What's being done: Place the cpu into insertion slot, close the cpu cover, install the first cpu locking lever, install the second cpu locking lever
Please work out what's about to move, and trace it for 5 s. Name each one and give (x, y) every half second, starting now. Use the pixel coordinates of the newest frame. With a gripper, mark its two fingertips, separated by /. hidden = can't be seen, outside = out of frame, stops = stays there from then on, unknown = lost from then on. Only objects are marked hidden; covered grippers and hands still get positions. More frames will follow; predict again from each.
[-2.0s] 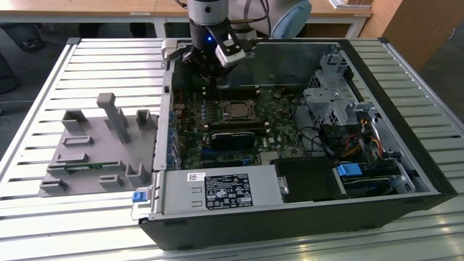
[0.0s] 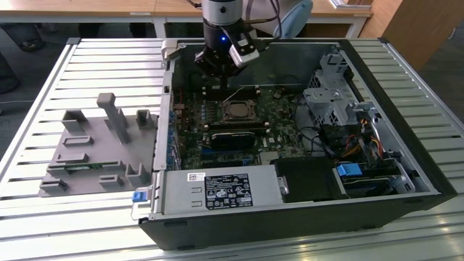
gripper: (224, 98)/(224, 98) (226, 98)/(226, 98) (227, 98)/(227, 98) (228, 99)/(228, 99) (228, 99)/(228, 99) (230, 99)/(229, 99) (230, 99)/(230, 99) (230, 100)/(230, 100) stops

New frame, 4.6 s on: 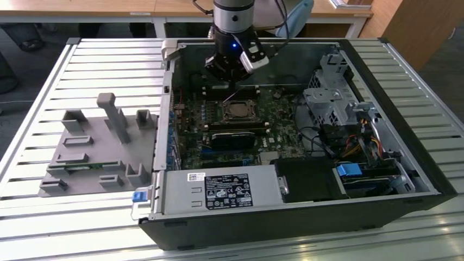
gripper: (233, 101)/(233, 101) (233, 101)/(233, 101) (234, 102)/(234, 102) (235, 101)/(235, 101) (235, 101)/(235, 101) (236, 101)/(236, 101) (238, 101)/(238, 101) (240, 101)/(240, 101) stops

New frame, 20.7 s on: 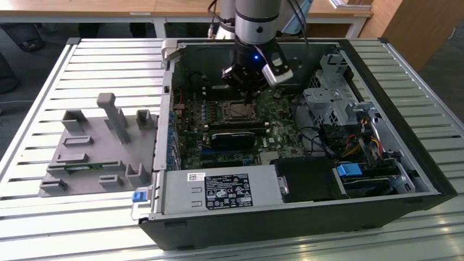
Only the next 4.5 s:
gripper: (250, 112)/(250, 112) (251, 115)/(251, 115) (251, 118)/(251, 118) (252, 120)/(251, 120) (252, 122)/(252, 122) (251, 124)/(251, 124) (246, 125)/(246, 125) (242, 126)/(242, 126) stops

